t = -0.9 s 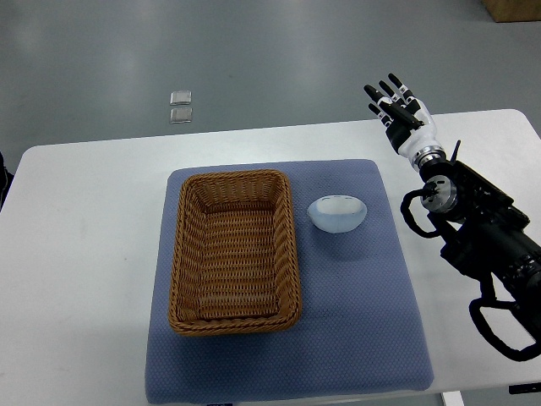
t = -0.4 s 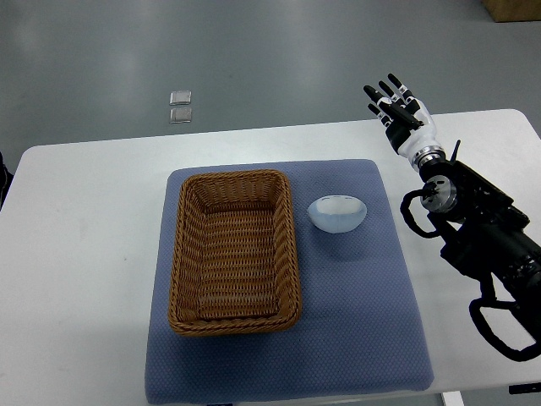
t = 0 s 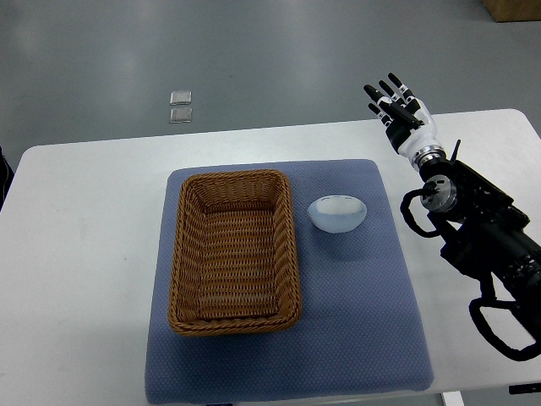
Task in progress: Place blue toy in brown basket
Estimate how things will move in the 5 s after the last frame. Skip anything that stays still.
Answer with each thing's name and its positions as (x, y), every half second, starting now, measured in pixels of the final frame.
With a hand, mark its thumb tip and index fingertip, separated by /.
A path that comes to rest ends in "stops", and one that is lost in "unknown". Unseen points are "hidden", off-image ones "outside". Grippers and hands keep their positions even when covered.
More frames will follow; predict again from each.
light blue plush toy: (337, 214) (337, 214) (337, 214) (337, 214) (337, 214) (337, 214) (337, 215) (339, 213) (342, 191) (285, 168) (234, 202)
black and white robot hand: (366, 86)/(391, 74) (368, 88)/(393, 76) (362, 123)/(365, 98) (356, 157)/(336, 120) (351, 191)/(311, 146) (349, 220)/(303, 184) (349, 227)/(310, 193) (344, 226)/(316, 202) (342, 198)/(321, 177) (285, 174)/(265, 150) (235, 209)/(213, 184)

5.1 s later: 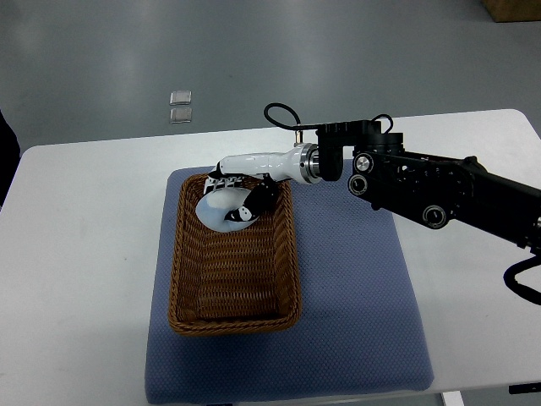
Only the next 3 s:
light blue plush toy: (226, 210) (222, 230) (224, 239) (221, 239) stops
black and white robot hand: (227, 217)/(205, 192) (228, 239)/(194, 204) (239, 214)/(207, 170) (259, 140)/(250, 93) (291, 76)/(305, 31) (345, 87)/(370, 63) (369, 95)/(396, 83)

